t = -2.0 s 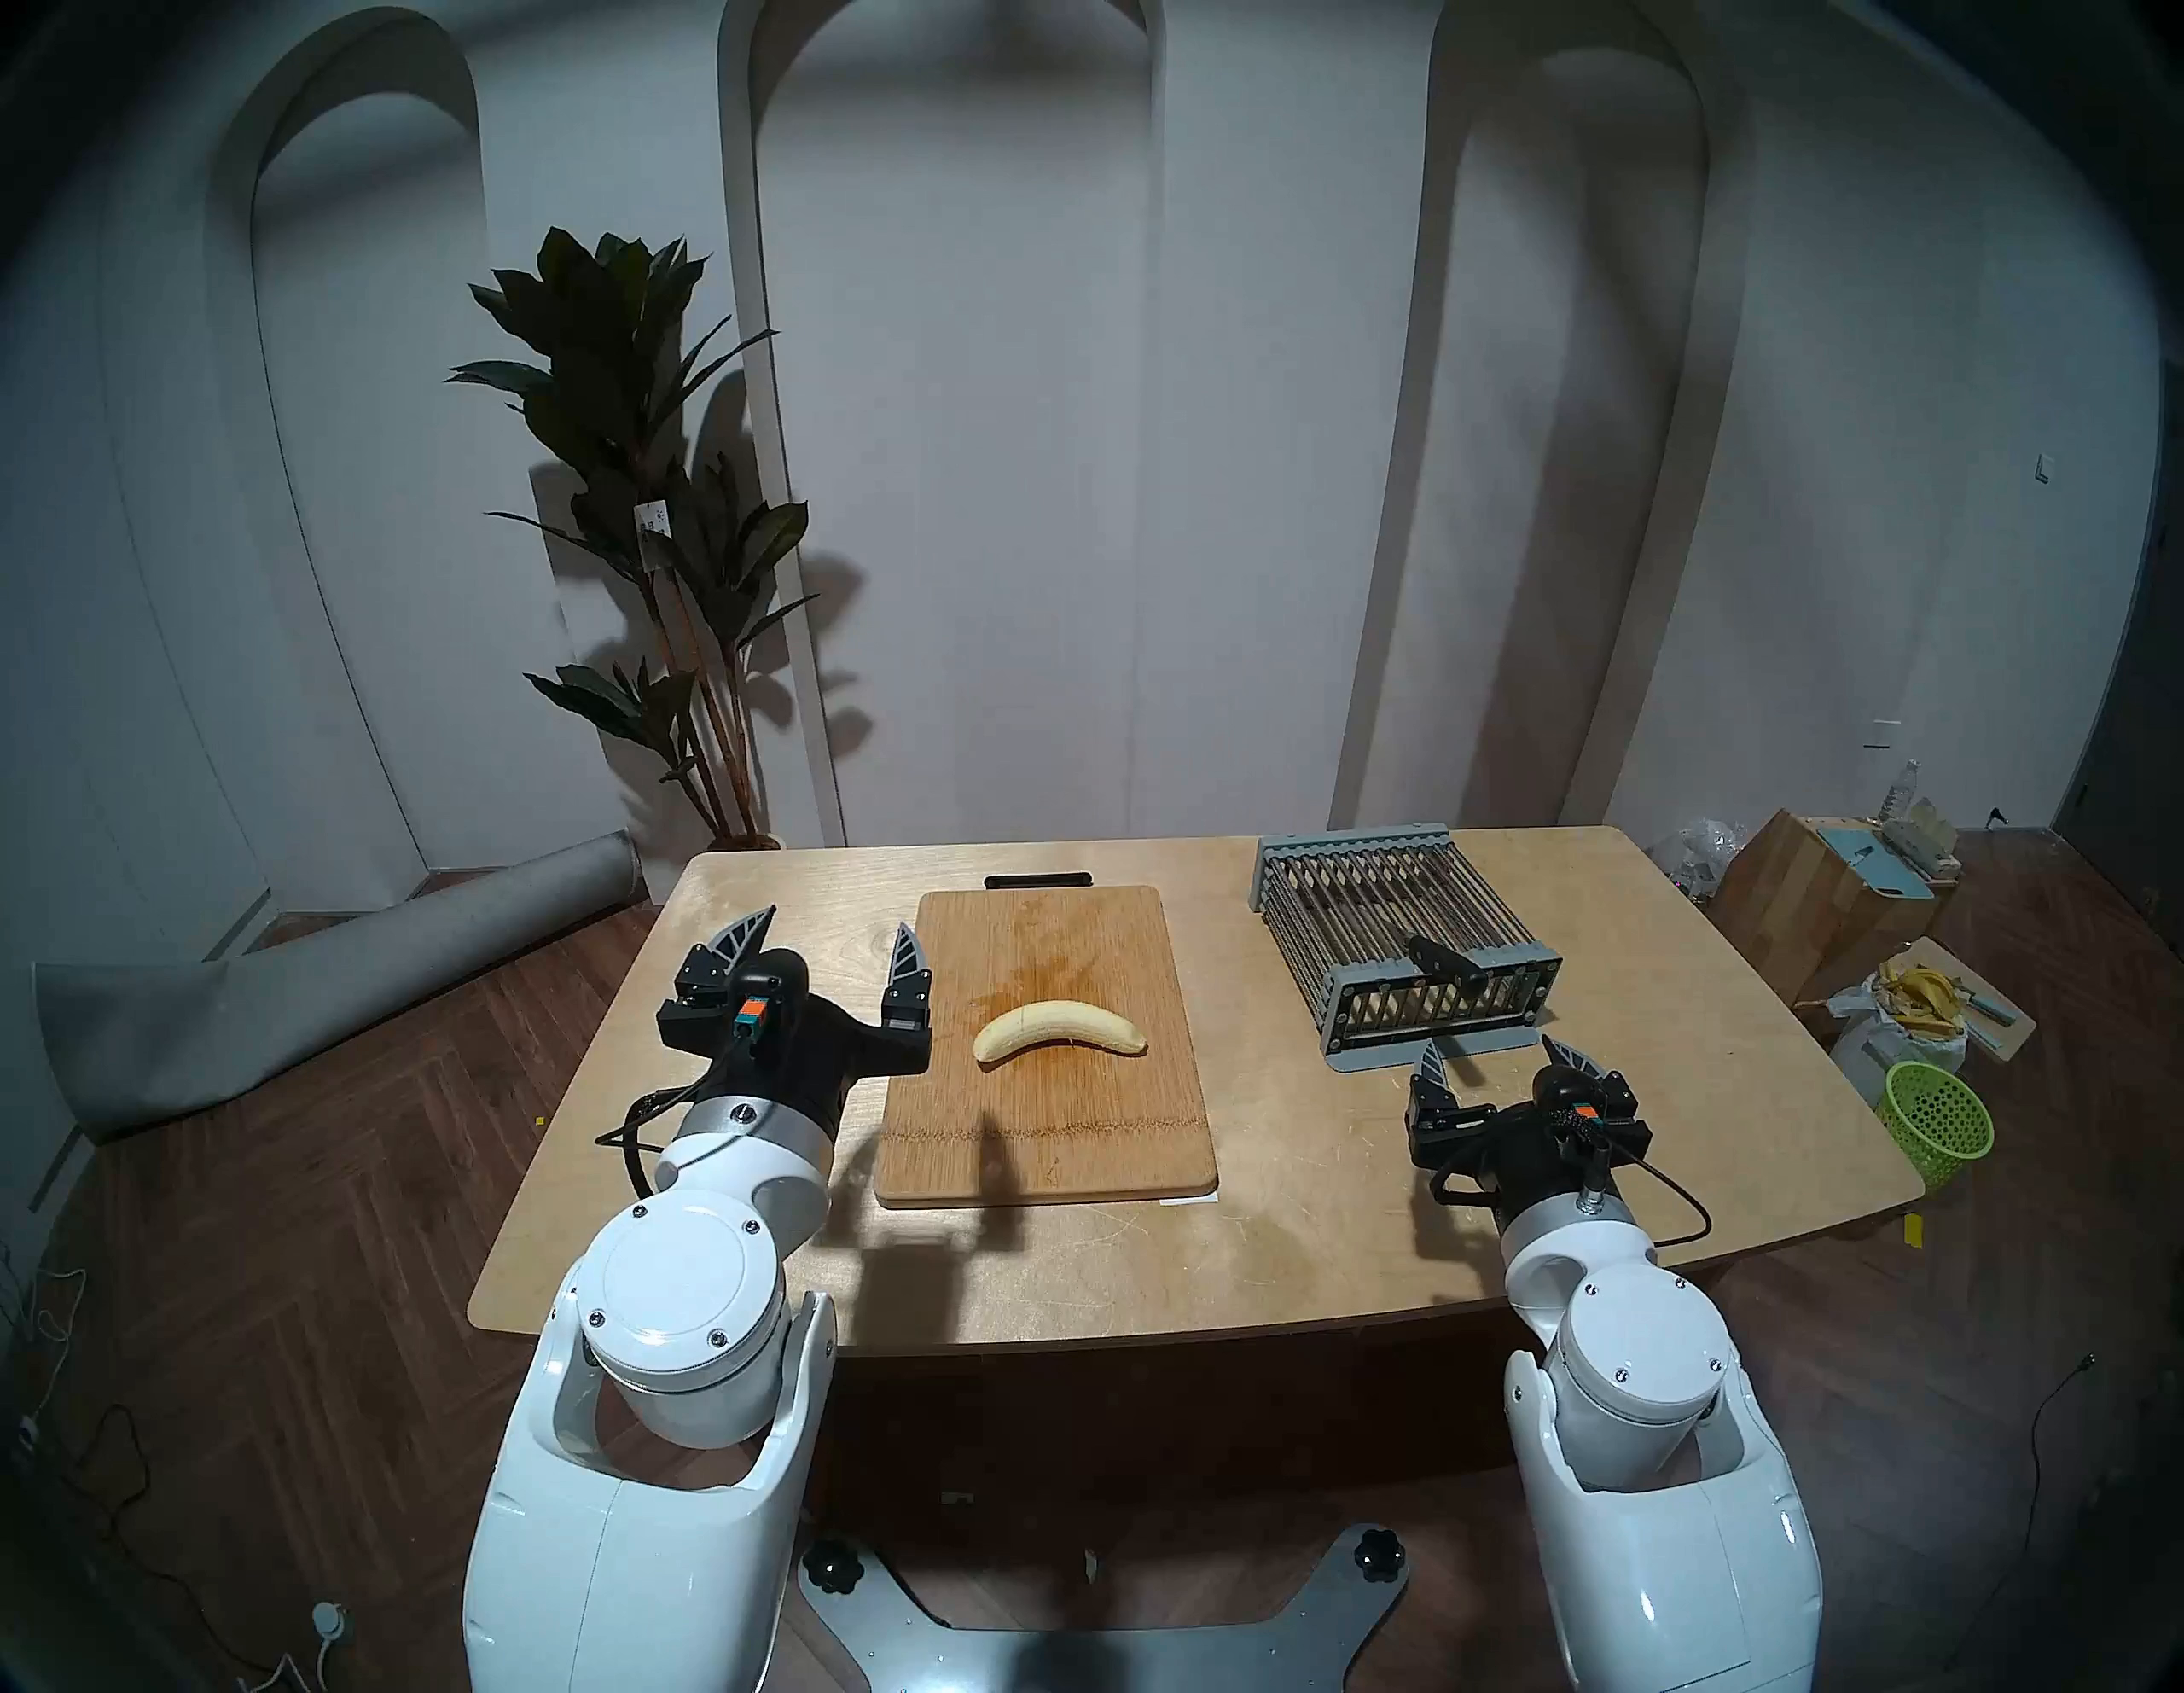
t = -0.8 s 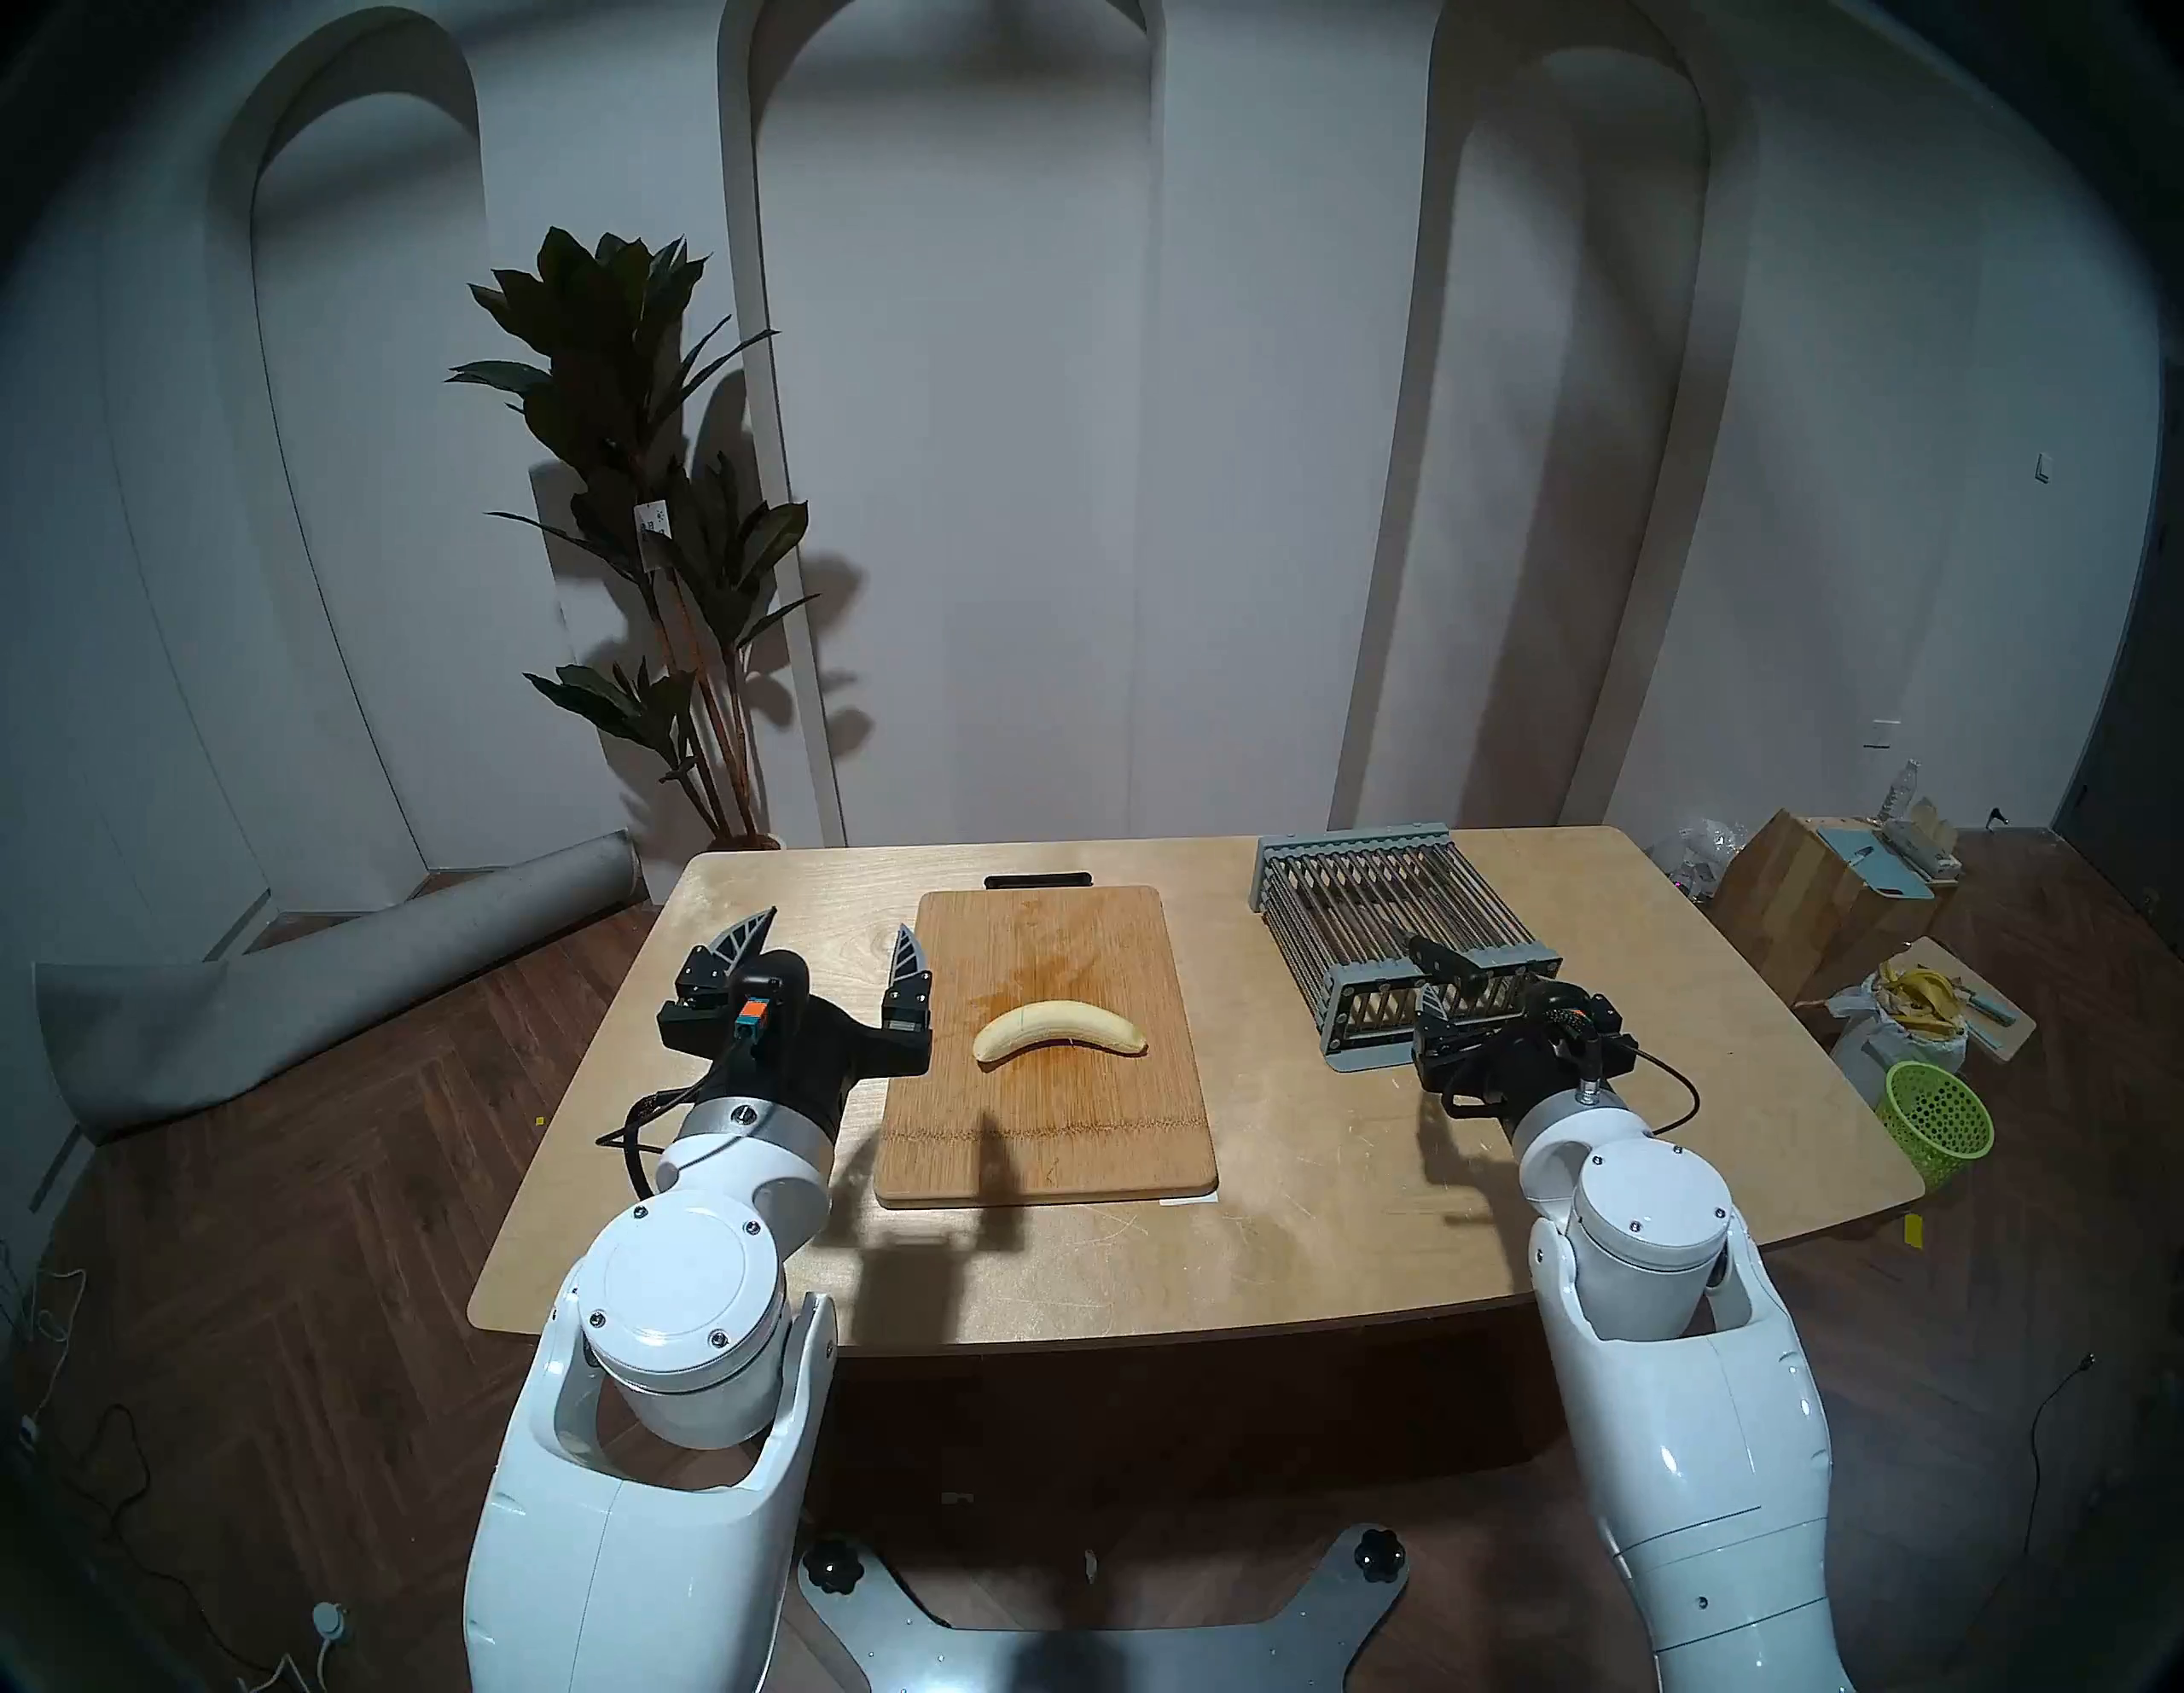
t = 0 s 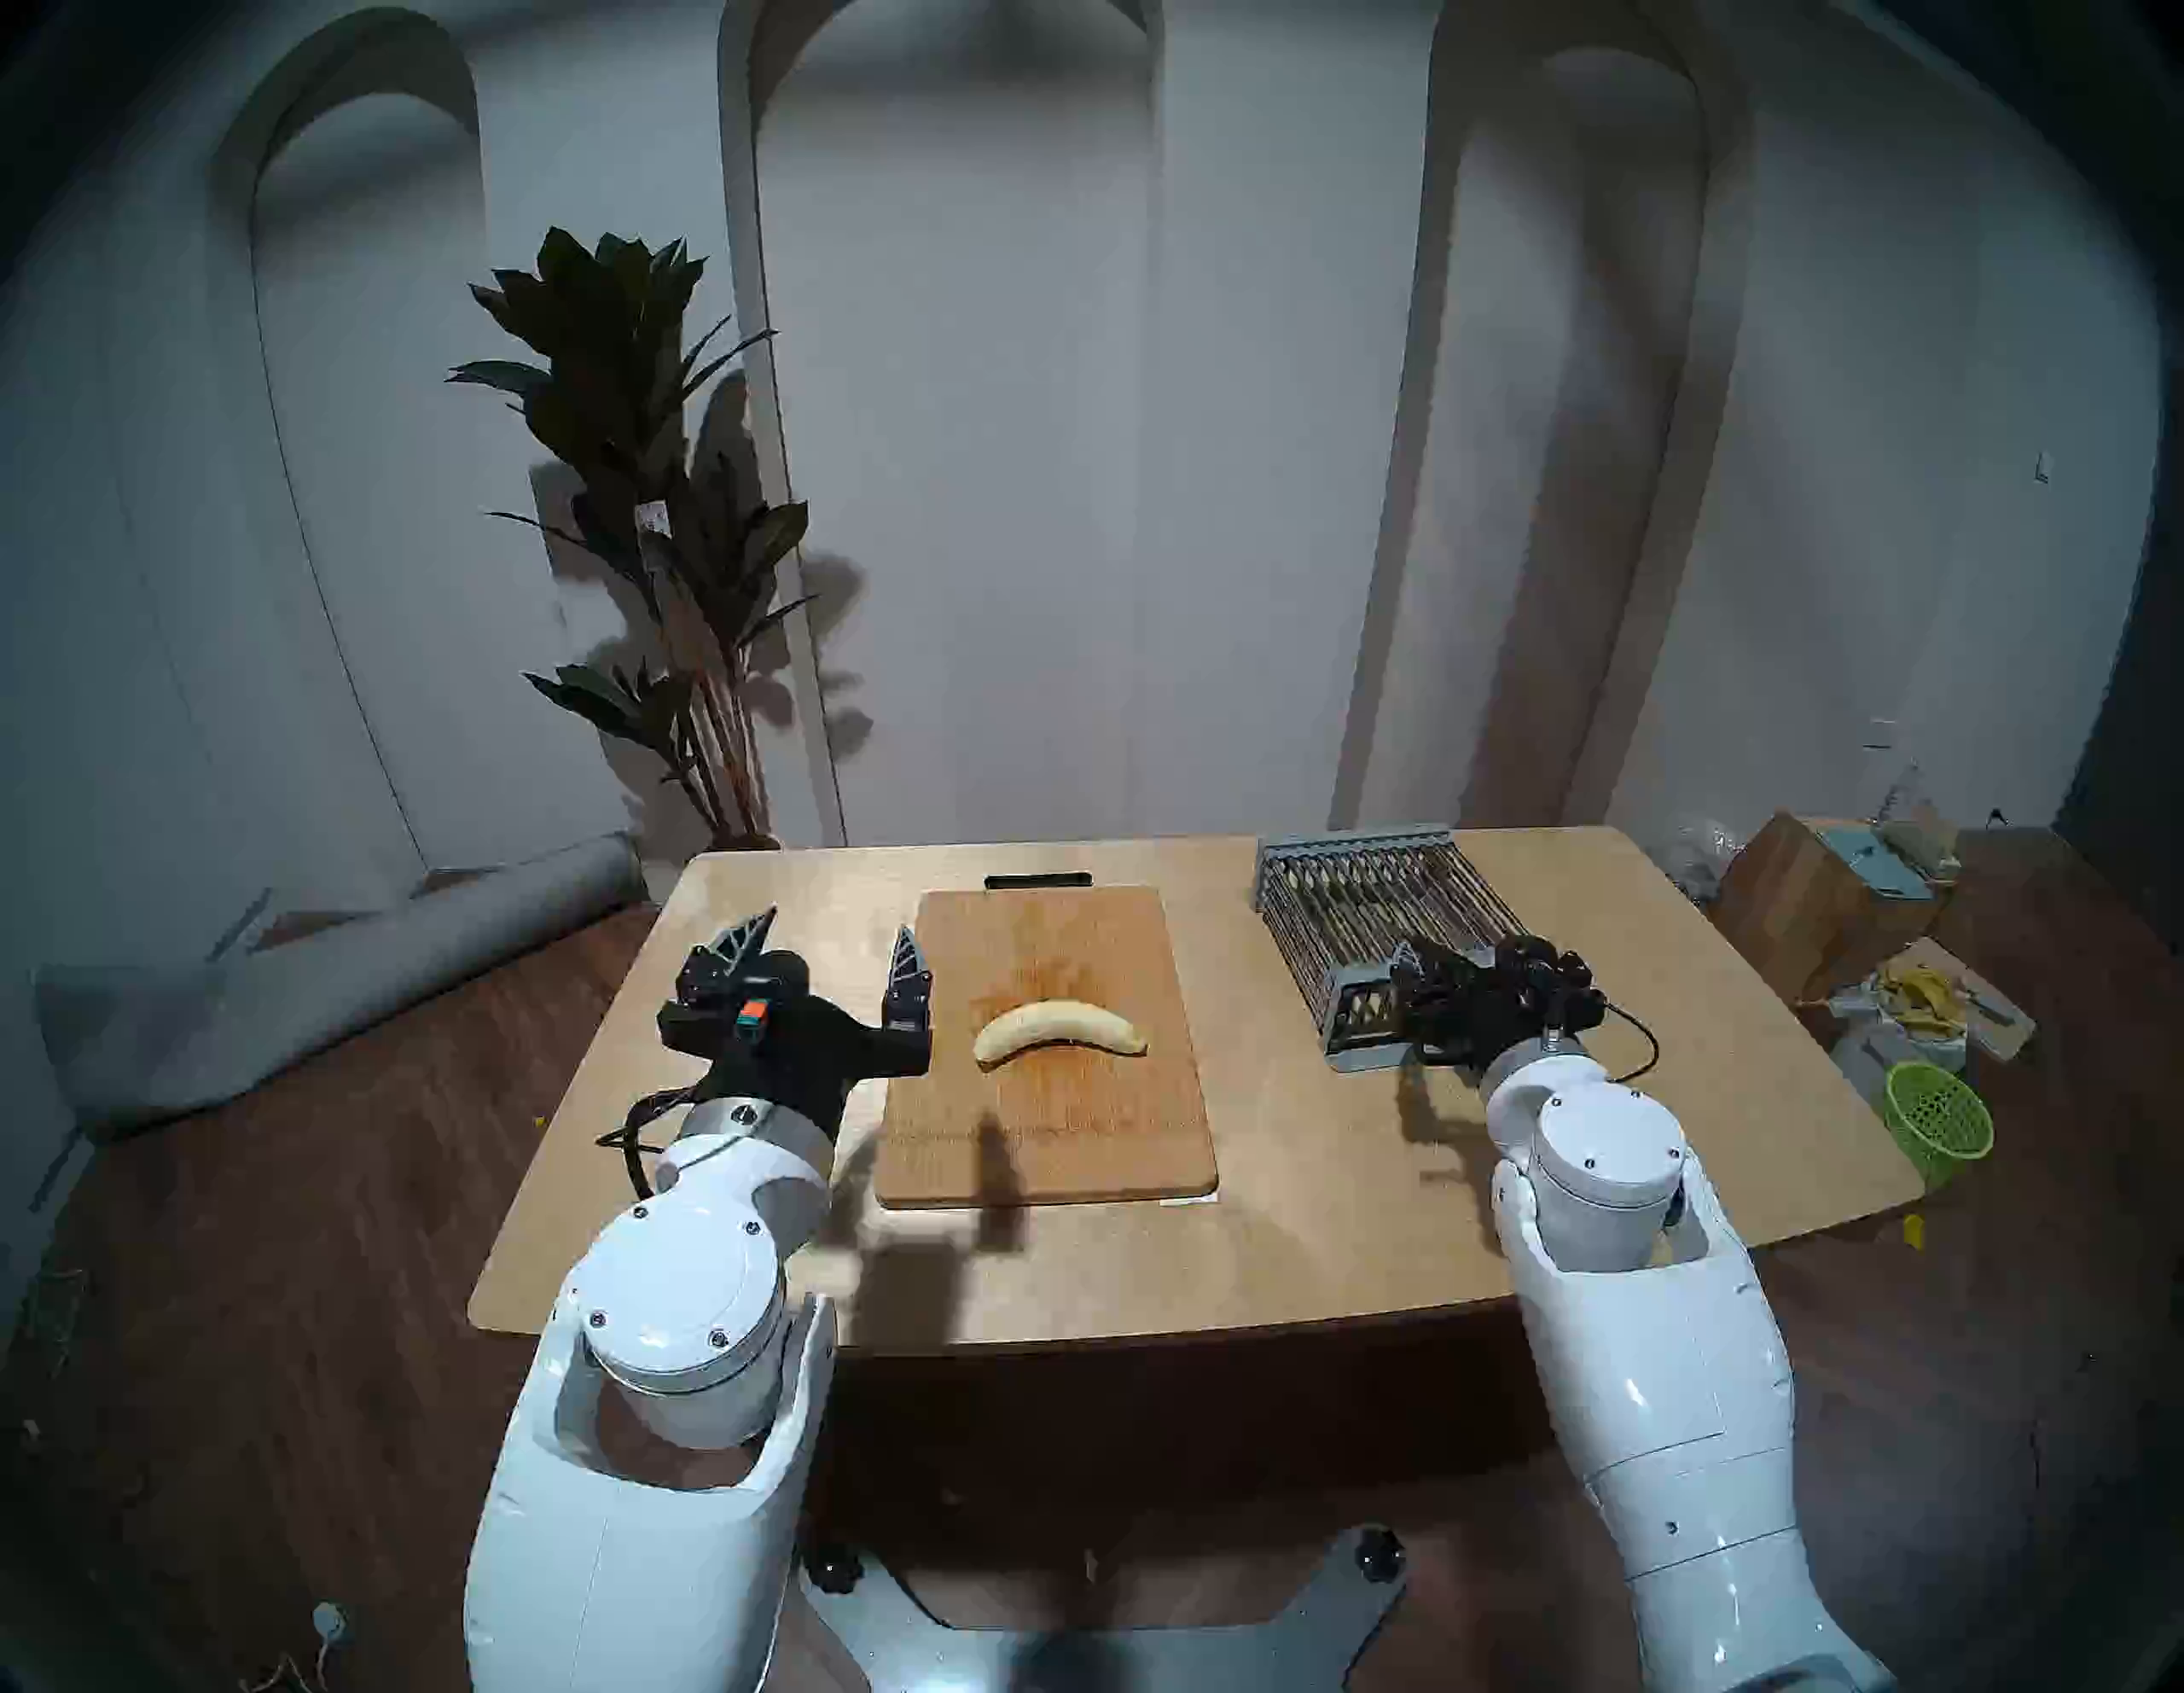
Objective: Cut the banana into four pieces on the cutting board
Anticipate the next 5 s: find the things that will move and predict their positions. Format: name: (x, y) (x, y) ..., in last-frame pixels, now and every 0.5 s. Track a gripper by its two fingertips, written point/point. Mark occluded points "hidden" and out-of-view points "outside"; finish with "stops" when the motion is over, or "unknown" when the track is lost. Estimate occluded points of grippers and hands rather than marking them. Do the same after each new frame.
black-handled knife: (1413, 935) (1413, 935) (1413, 935) (1413, 935) (1413, 935) (1413, 935) (1413, 935) (1411, 928) (1406, 911) (1368, 877) (1300, 891)
robot's right gripper: (1490, 933)/(1395, 941) (1469, 923)/(1378, 935) (1451, 943)/(1360, 951) (1453, 951)/(1362, 958) (1464, 940)/(1373, 948) (1444, 938)/(1355, 949) (1421, 948)/(1395, 950) (1426, 927)/(1399, 928) (1427, 900)/(1400, 901) (1388, 863)/(1360, 864) (1323, 878)/(1297, 883)

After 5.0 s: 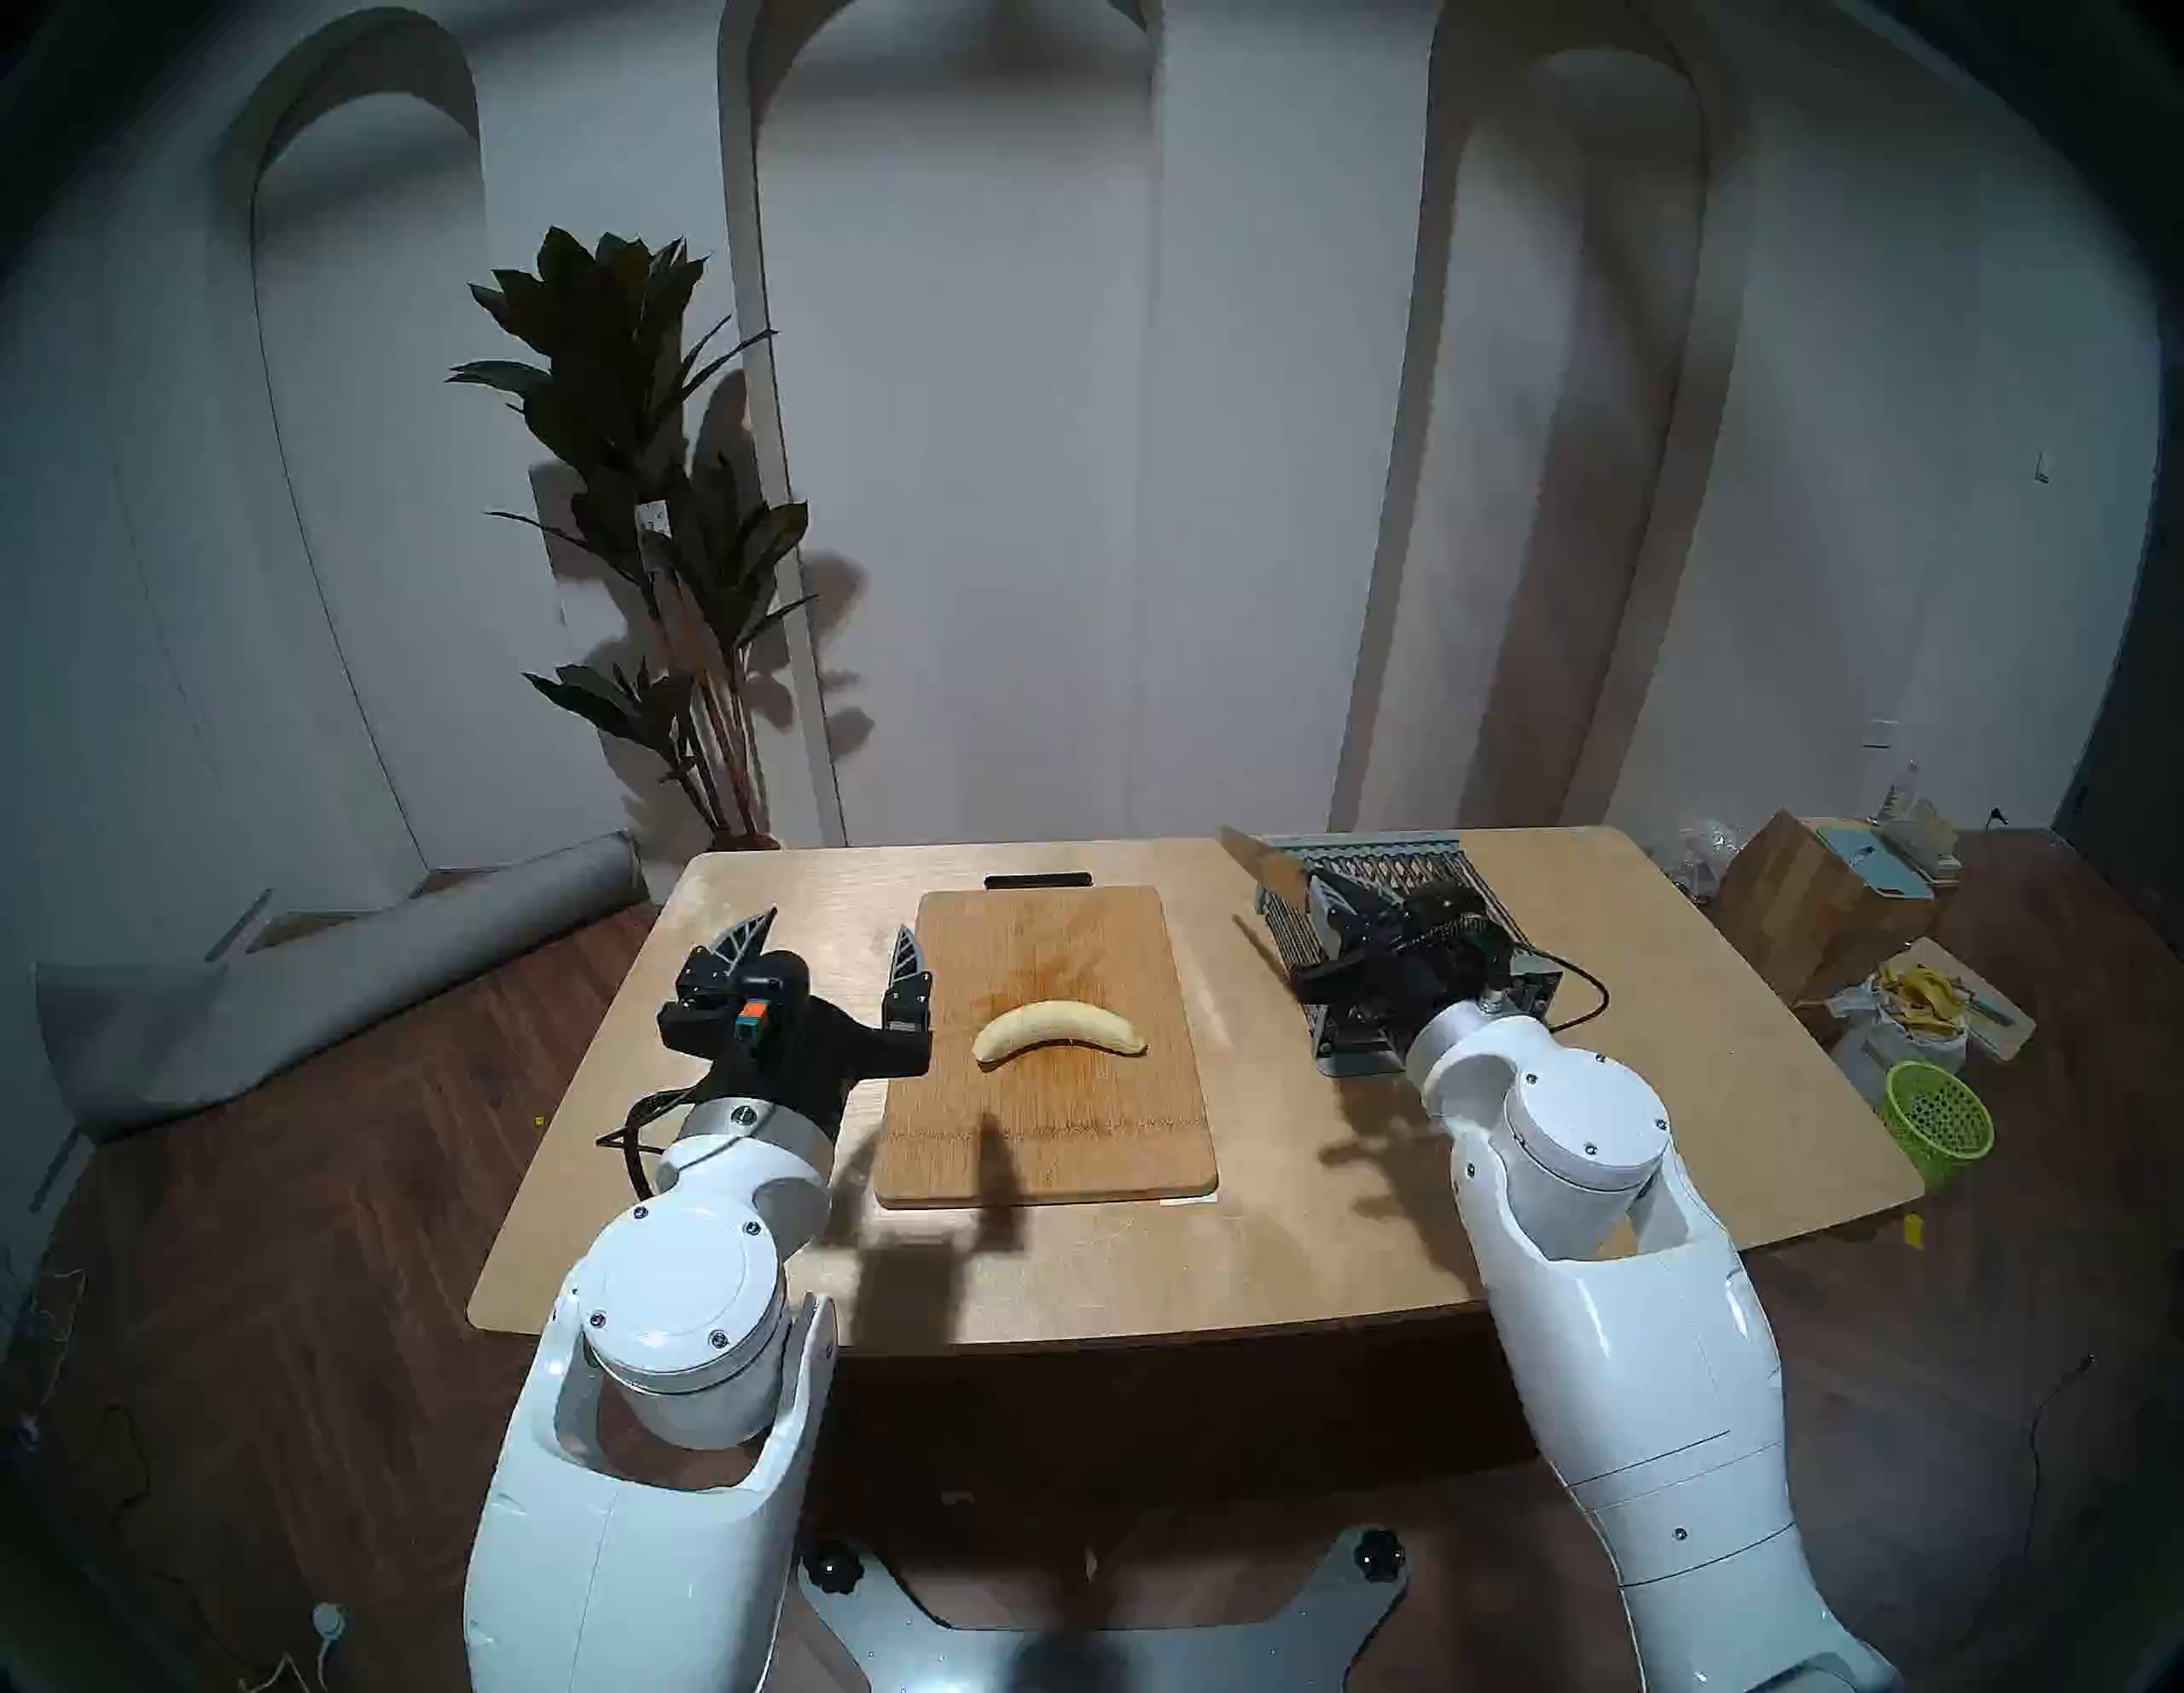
black-handled knife: (1300, 891) (1239, 898) (1192, 916) (1165, 948) (1145, 985) (1124, 1023) (1102, 1042) (1090, 1042) (1083, 1038) (1076, 1040) (1067, 1047)
robot's left gripper: (766, 921)/(888, 935) (766, 921)/(888, 935) (766, 921)/(888, 935) (766, 921)/(888, 935) (766, 921)/(888, 935) (766, 921)/(888, 935) (766, 921)/(888, 935) (788, 912)/(909, 930) (889, 851)/(999, 894) (936, 918)/(1025, 962) (1003, 919)/(1005, 919)
robot's right gripper: (1323, 878)/(1297, 883) (1270, 878)/(1246, 887) (1241, 943)/(1219, 954) (1199, 972)/(1176, 985) (1183, 1027)/(1161, 1043) (1210, 1074)/(1186, 1088) (1173, 1089)/(1151, 1105) (1166, 1078)/(1144, 1094) (1158, 1073)/(1136, 1088) (1144, 1074)/(1123, 1089) (1133, 1079)/(1111, 1093)

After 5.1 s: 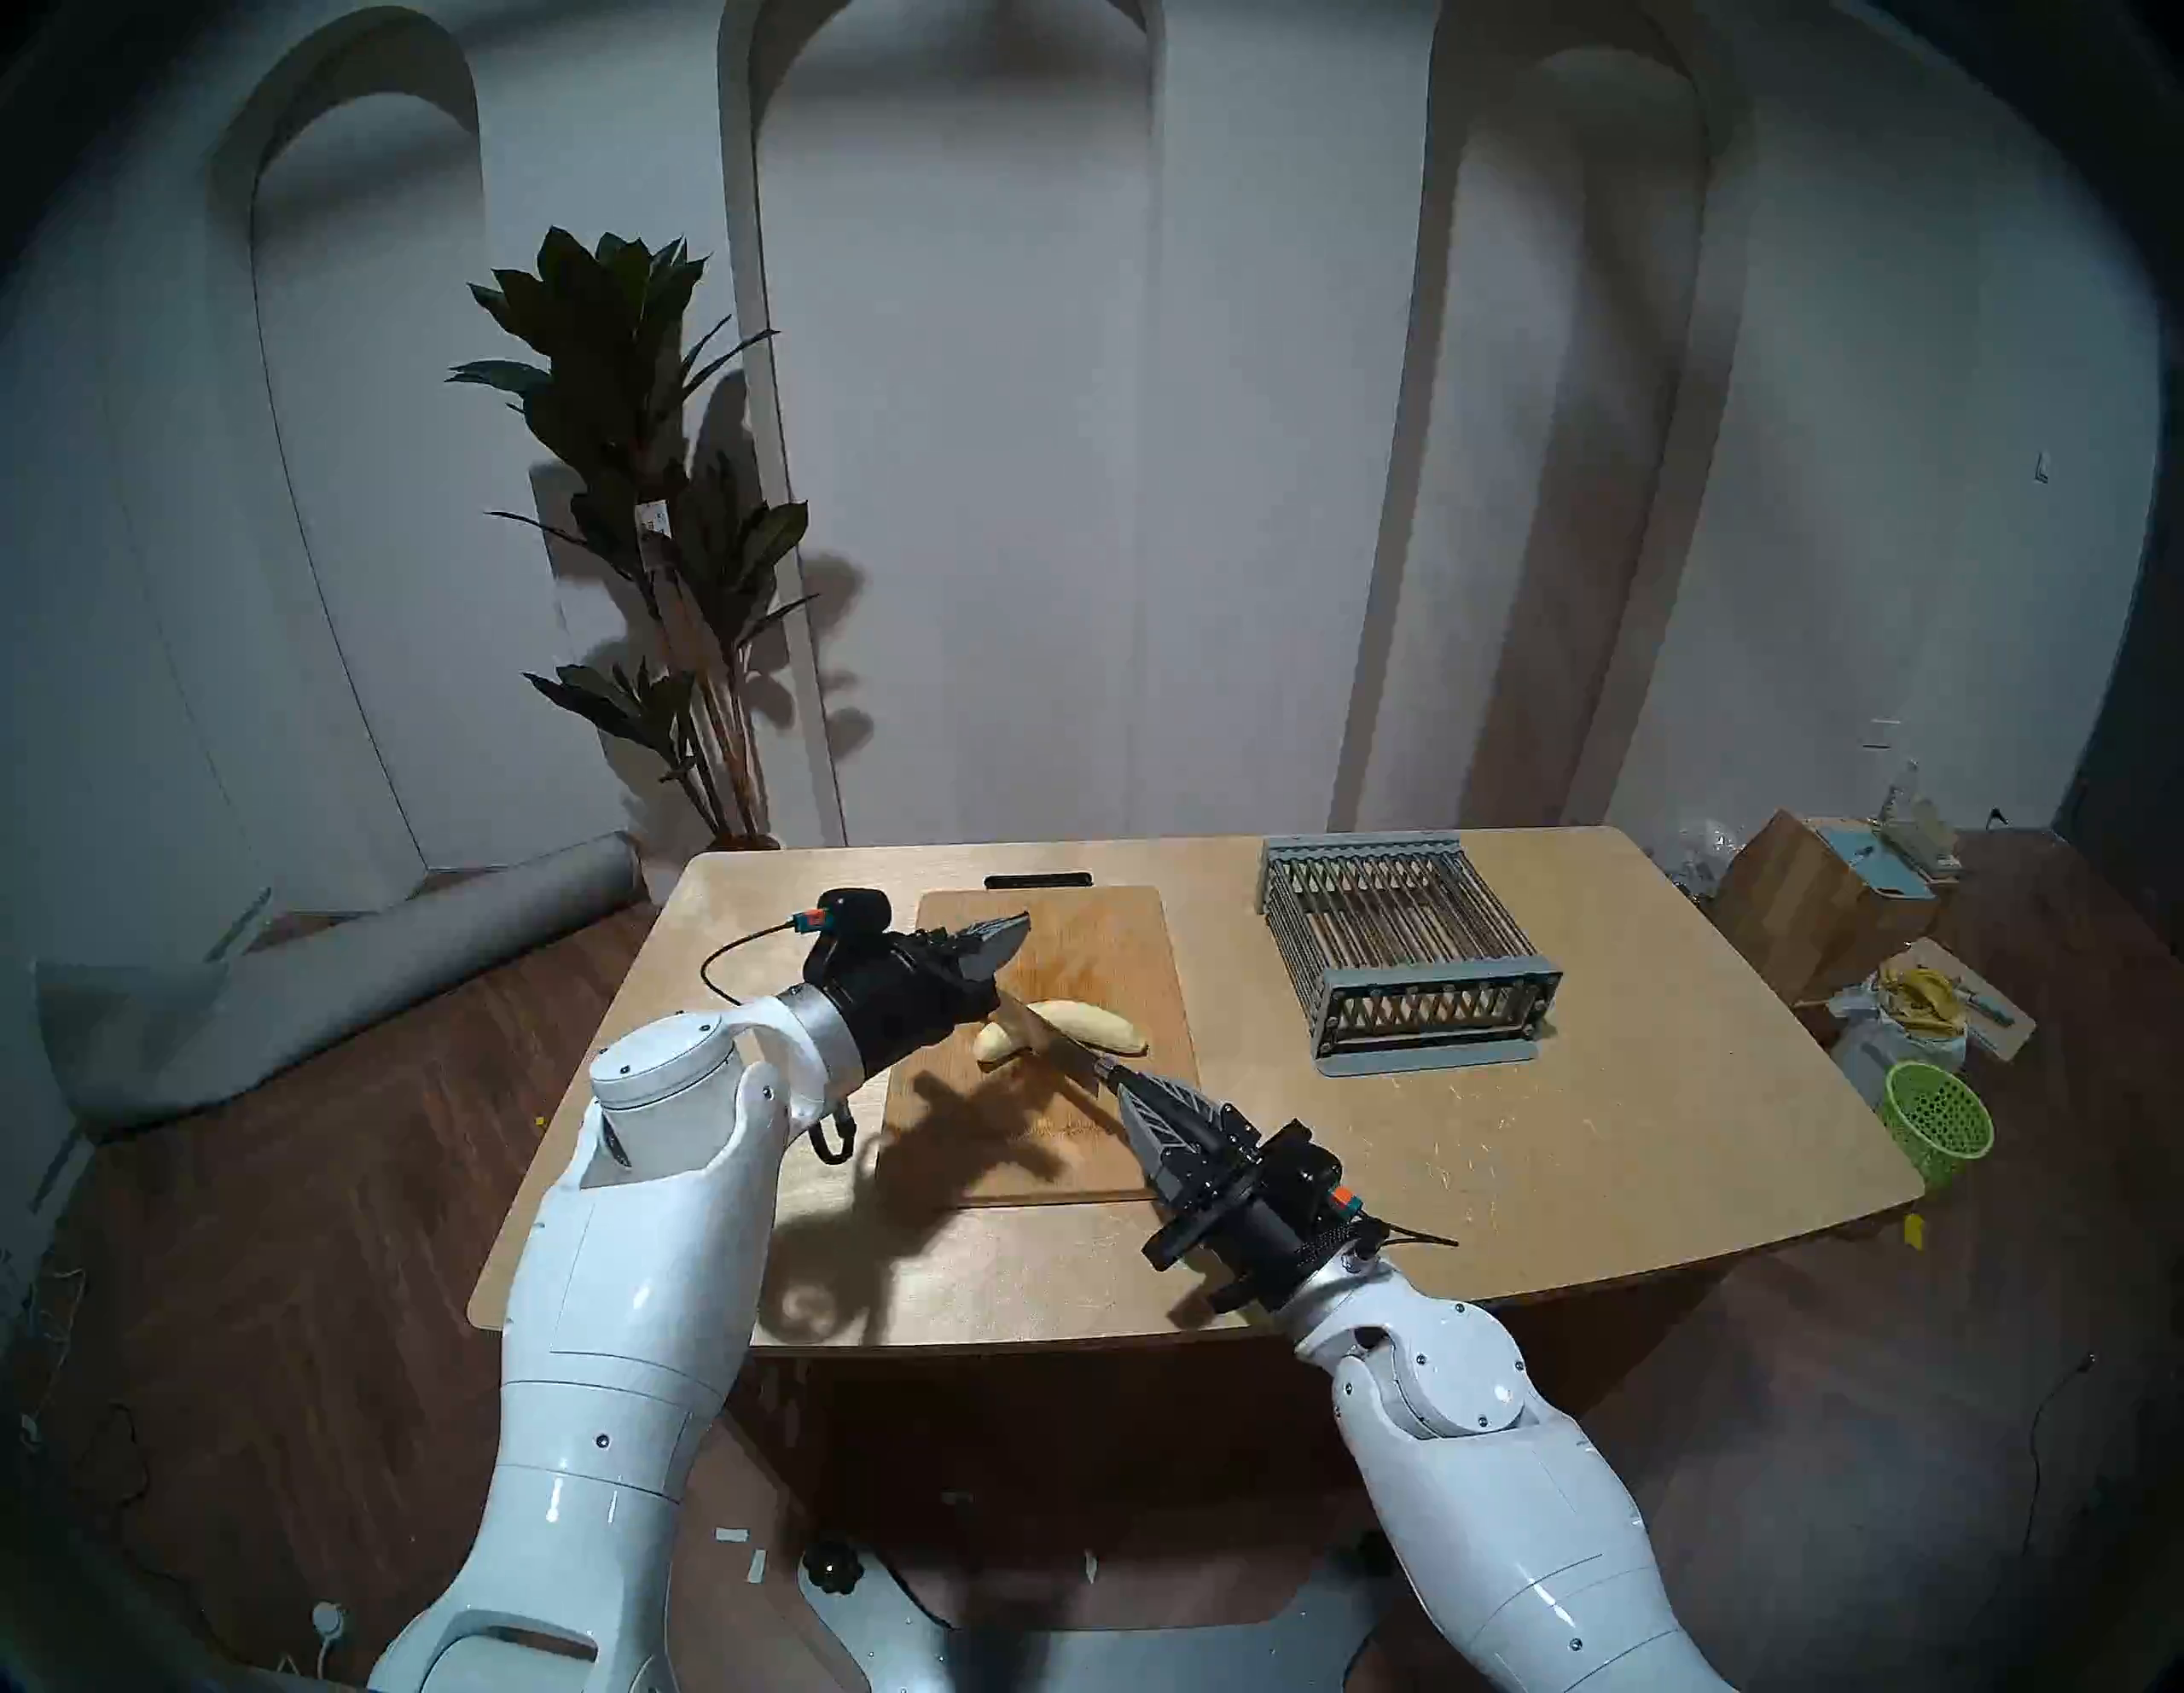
black-handled knife: (1065, 1048) (1055, 1055) (1052, 1059) (1054, 1065) (1056, 1065) (1065, 1057) (1083, 1041) (1104, 1032) (1124, 1023) stops
robot's left gripper: (1020, 928)/(1021, 929) (1069, 983)/(1070, 983) (1077, 1047)/(1079, 1047) (1076, 1055)/(1078, 1056) (1073, 1059)/(1075, 1060) (1044, 1063)/(1046, 1064) (1009, 1058)/(1011, 1058) (1000, 1032)/(1002, 1032) (1023, 958)/(1025, 958) (1119, 936)/(1121, 937) (1160, 1003)/(1162, 1004)
robot's right gripper: (1130, 1080)/(1108, 1094) (1119, 1080)/(1098, 1095) (1118, 1080)/(1096, 1095) (1126, 1090)/(1105, 1105) (1130, 1094)/(1109, 1108) (1129, 1089)/(1108, 1103) (1136, 1047)/(1115, 1055) (1165, 1002)/(1144, 1010) (1187, 1021)/(1165, 1031) (1195, 1031)/(1173, 1042) (1184, 1041)/(1163, 1052)

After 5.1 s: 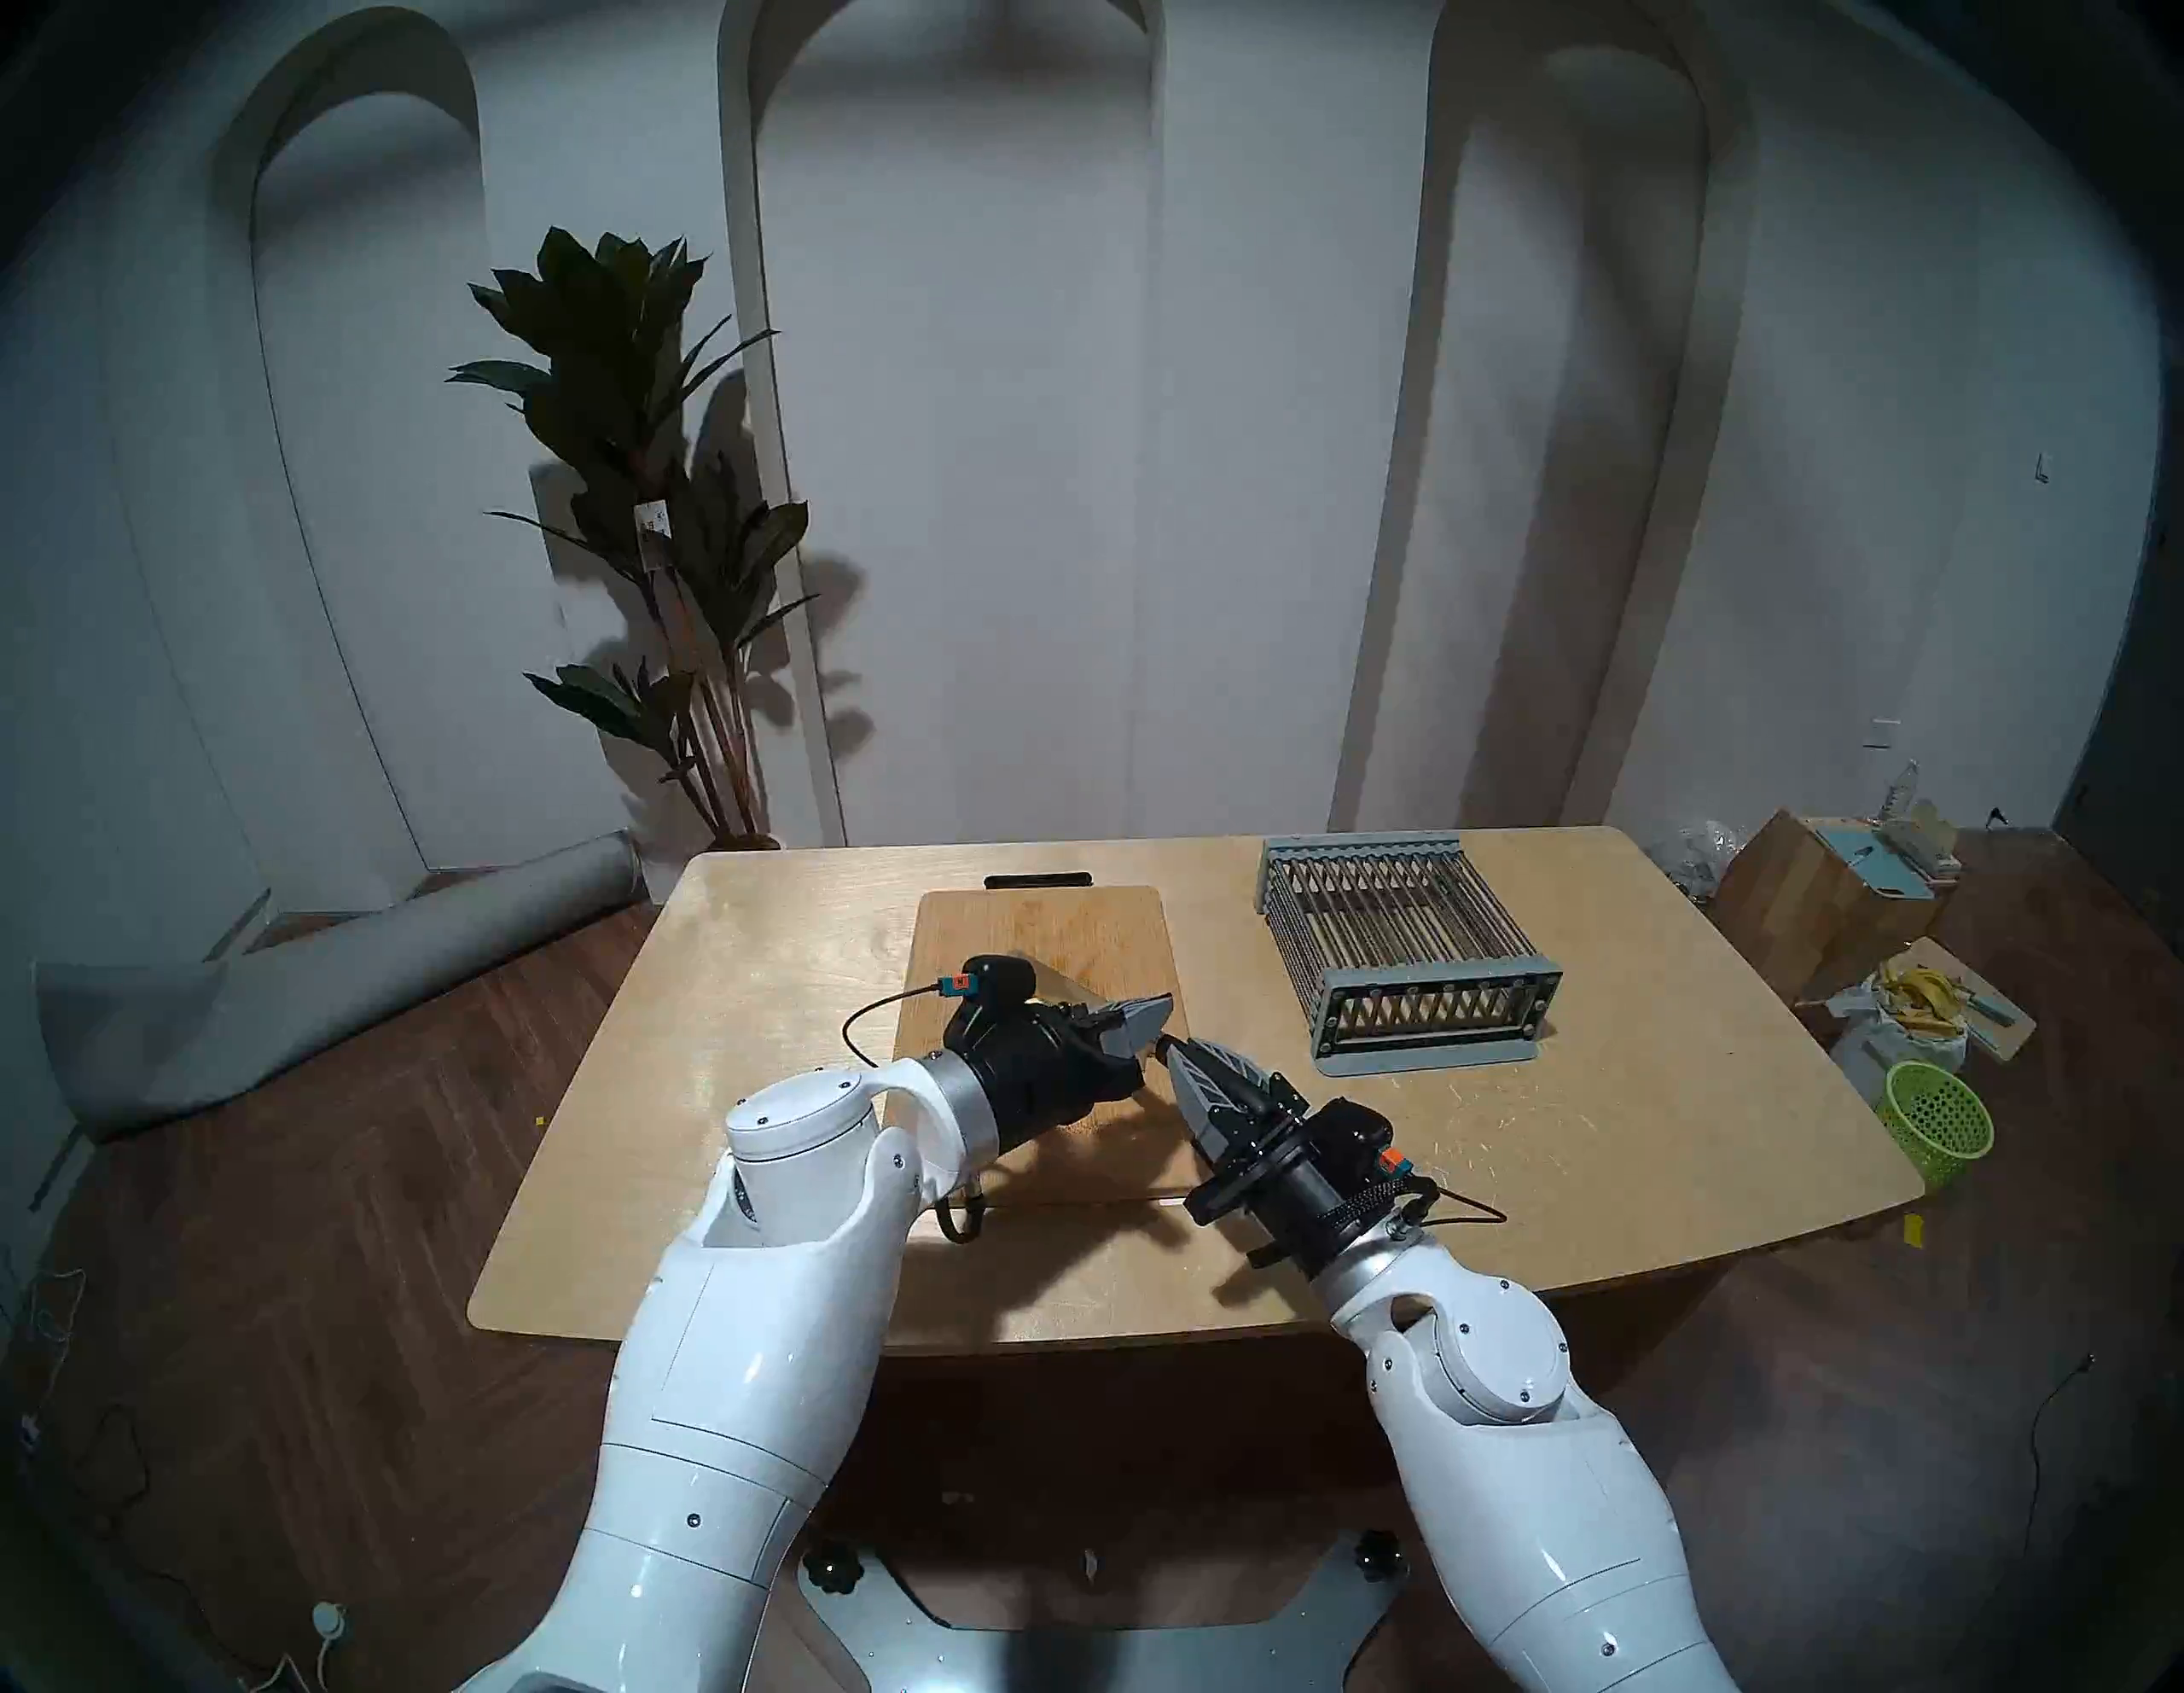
black-handled knife: (1123, 1027) (1109, 1032) (1109, 1038) (1115, 1052) (1119, 1055) (1121, 1032) (1123, 1003) (1157, 1005) (1172, 1025) stops
robot's left gripper: (1159, 1006)/(1161, 1006) (1150, 1005)/(1153, 1005) (1107, 994)/(1109, 994) (1111, 1013)/(1113, 1014) (1080, 1024)/(1082, 1025) (1048, 1020)/(1050, 1021) (1043, 976)/(1045, 976) (1095, 922)/(1098, 922) (1157, 889)/(1159, 890) (1177, 968)/(1179, 969) (1173, 951)/(1175, 951)
robot's right gripper: (1180, 1043)/(1158, 1054) (1168, 1048)/(1147, 1059) (1168, 1050)/(1147, 1061) (1176, 1061)/(1154, 1071) (1177, 1068)/(1156, 1078) (1171, 1044)/(1149, 1053) (1177, 1011)/(1155, 1019) (1215, 1015)/(1192, 1024) (1227, 1036)/(1205, 1045) (1234, 1036)/(1212, 1045) (1213, 1042)/(1190, 1052)

